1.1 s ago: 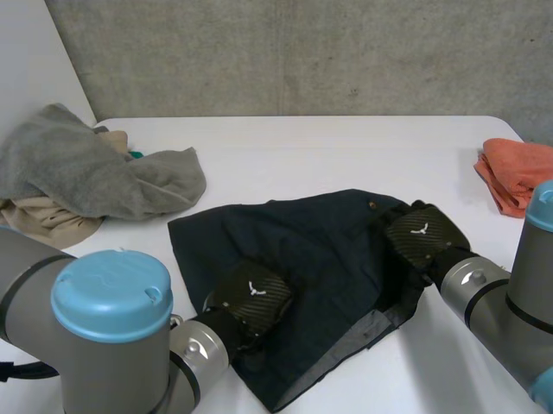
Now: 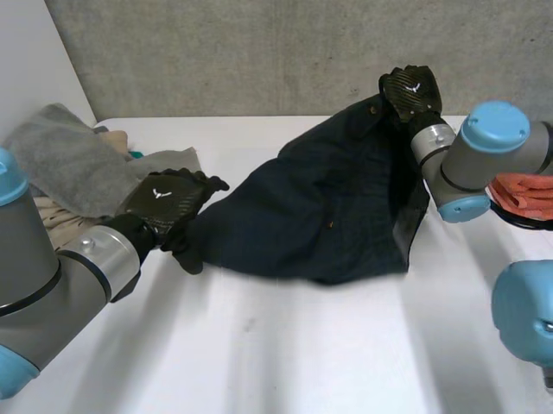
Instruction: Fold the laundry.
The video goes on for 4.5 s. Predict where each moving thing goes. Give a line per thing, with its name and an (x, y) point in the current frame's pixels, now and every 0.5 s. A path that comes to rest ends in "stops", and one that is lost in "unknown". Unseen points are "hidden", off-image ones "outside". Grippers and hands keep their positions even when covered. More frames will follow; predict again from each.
dark navy shorts: (324, 207) (321, 213) (323, 193) (325, 174) (305, 176) (264, 209) (279, 235) (282, 245) (291, 253) (301, 261)
left gloved robot hand: (196, 269) (184, 258) (177, 227) (170, 196) (157, 132) (146, 52) (183, 142) (199, 353) (194, 359) (189, 365)
right gloved robot hand: (391, 116) (435, 176) (427, 141) (419, 107) (424, 76) (430, 73) (389, 172) (422, 293) (424, 291) (426, 289)

